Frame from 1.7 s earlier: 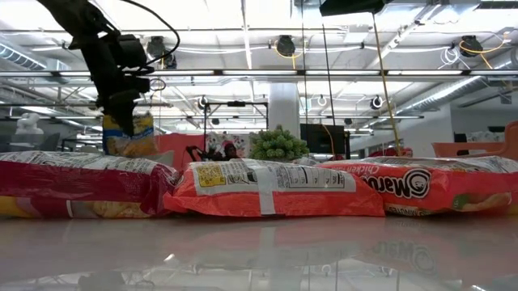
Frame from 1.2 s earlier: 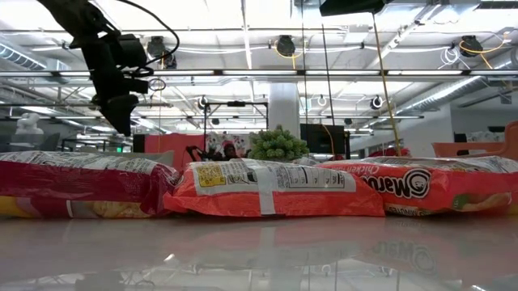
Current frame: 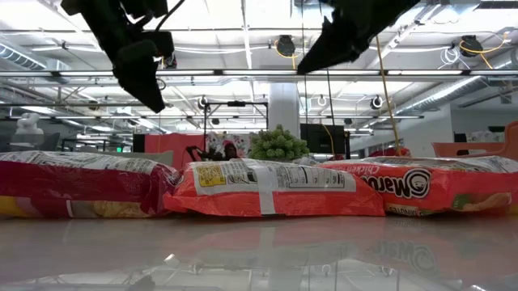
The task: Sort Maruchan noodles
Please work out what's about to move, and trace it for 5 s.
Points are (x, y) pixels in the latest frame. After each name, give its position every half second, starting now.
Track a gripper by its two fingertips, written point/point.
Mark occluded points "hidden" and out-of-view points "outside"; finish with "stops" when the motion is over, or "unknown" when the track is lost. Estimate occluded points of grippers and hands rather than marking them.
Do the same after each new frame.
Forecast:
orange chicken ramen packet: (422, 185) (422, 185) (421, 185) (419, 185) (418, 185) (420, 186) (421, 187) (401, 168) (347, 119) (293, 70) (274, 56)
orange ramen packet with white label: (271, 189) (271, 189) (271, 189) (271, 189) (271, 189) (271, 189) (271, 189) (269, 189) (265, 188) (261, 188) (259, 188)
robot's left gripper: (159, 113)/(162, 110) (156, 118)/(155, 114) (154, 116)/(152, 112) (154, 116)/(154, 111) (154, 116)/(154, 111) (154, 116)/(154, 111) (154, 116)/(154, 111) (161, 112)/(162, 106) (182, 91)/(179, 85) (203, 44)/(196, 38) (217, 14)/(211, 16)
robot's right gripper: (298, 69)/(300, 71) (288, 96)/(289, 99) (305, 106)/(305, 112) (469, 94)/(456, 106) outside/(511, 186) outside/(513, 178) outside outside (376, 56)/(376, 56) (304, 13)/(304, 13) (293, 17)/(293, 17)

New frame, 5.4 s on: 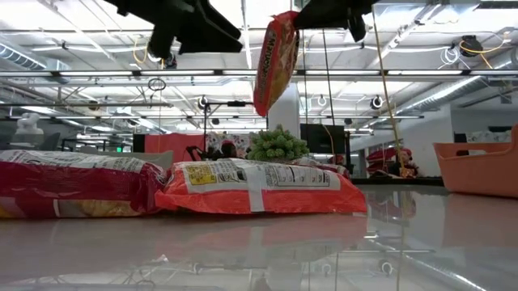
orange chicken ramen packet: (276, 64) (276, 67) (274, 73) (270, 65) (271, 61) (271, 61) (233, 34) (131, 19) (57, 32) (26, 77) (20, 103)
robot's left gripper: (241, 35)/(242, 48) (260, 48)/(277, 62) (255, 58)/(281, 67) (256, 60)/(279, 68) (260, 61)/(268, 66) (260, 62)/(267, 68) (221, 36)/(223, 41) (146, 18)/(140, 10) (38, 42)/(17, 25) outside outside
robot's right gripper: (293, 24)/(293, 24) (292, 30)/(292, 30) (288, 35)/(288, 35) (284, 26)/(284, 26) (284, 28)/(284, 28) (293, 10)/(294, 14) outside outside outside outside outside

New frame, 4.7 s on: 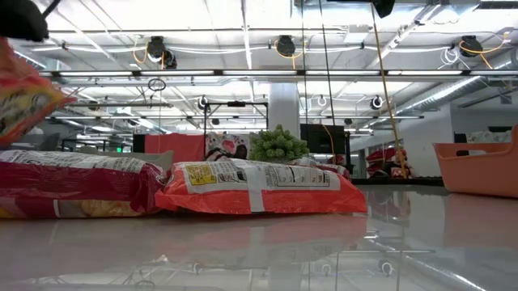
orange chicken ramen packet: (20, 99) (20, 105) (20, 112) (22, 125) (24, 140) (21, 143) (12, 152) hidden hidden hidden hidden
robot's left gripper: outside outside outside (33, 76)/(13, 62) (37, 97)/(21, 90) (32, 121)/(21, 124) (10, 159)/outside (32, 122)/(19, 123) (119, 43)/(112, 42) (136, 36)/(130, 34) (134, 38)/(128, 37)
robot's right gripper: outside outside outside outside outside outside outside outside outside outside (246, 38)/(247, 45)

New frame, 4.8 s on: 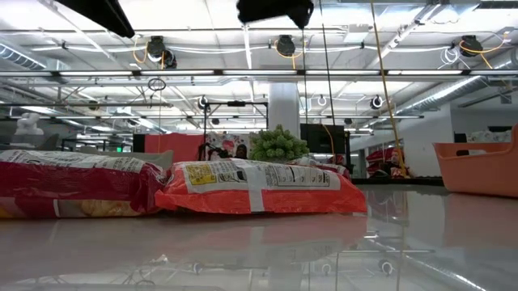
maroon roast beef ramen packet: (303, 172) (303, 172) (303, 172) (303, 172) (302, 174) (301, 174) (299, 172) (297, 170) (295, 168) (294, 167) (293, 164)
robot's left gripper: (134, 38)/(128, 37) (135, 37)/(129, 36) (135, 37)/(129, 36) (136, 41)/(130, 40) (141, 69)/(135, 70) (145, 71)/(140, 73) (167, 54)/(164, 54) (217, 86)/(213, 95) (223, 110)/(218, 123) stops
robot's right gripper: (241, 11)/(243, 20) (248, 68)/(250, 72) (297, 132)/(297, 132) (325, 163)/(322, 159) (340, 178)/(336, 171) (338, 178)/(338, 178) (308, 137)/(308, 137) (299, 109)/(299, 109) (316, 129)/(314, 129) (318, 152)/(311, 146) (314, 155)/(313, 154)

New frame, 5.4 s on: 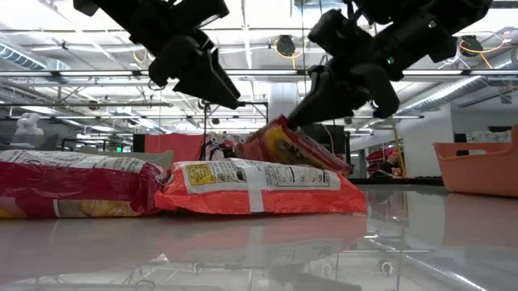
maroon roast beef ramen packet: (290, 154) (287, 149) (285, 144) (285, 139) (286, 134) (297, 122) (312, 64) (315, 44) (311, 53) (327, 63) (419, 58)
robot's left gripper: (239, 95)/(237, 105) (251, 122)/(244, 142) (270, 122)/(265, 144) (274, 130)/(270, 145) (273, 130)/(272, 137) (286, 111)/(288, 115) (295, 43)/(299, 34) (293, 32)/(296, 22) (290, 38)/(293, 29) (278, 48)/(279, 34) (238, 33)/(235, 13)
robot's right gripper: (287, 124)/(287, 124) (278, 109)/(278, 109) (277, 108)/(277, 108) (274, 103)/(274, 103) (280, 86)/(280, 85) (312, 65)/(312, 68) (323, 2)/(321, 13) (321, 23)/(319, 34) (316, 42)/(313, 49) (324, 45)/(321, 52) (422, 41)/(415, 52)

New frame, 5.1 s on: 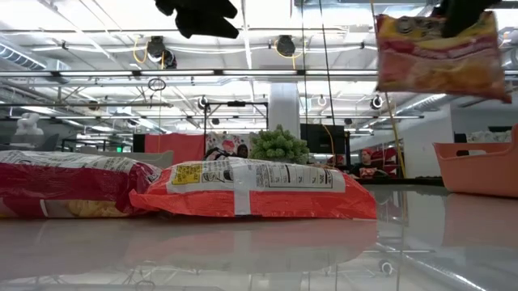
maroon roast beef ramen packet: (440, 57) (493, 75) (498, 111) (498, 128) (495, 131) (492, 135) (490, 139) (488, 141) stops
robot's left gripper: (237, 35)/(234, 16) (237, 40)/(234, 22) (235, 42)/(232, 25) (235, 42)/(232, 25) (235, 42)/(233, 25) (235, 42)/(233, 25) (235, 42)/(232, 24) (235, 42)/(232, 24) (228, 52)/(223, 37) (195, 82)/(186, 72) (169, 112)/(151, 105)
robot's right gripper: (443, 35)/(436, 48) outside outside outside outside (487, 92)/(480, 97) (516, 116)/(516, 116) (515, 136)/(515, 136) (422, 97)/(422, 97) (337, 54)/(337, 55) (329, 56)/(329, 56)

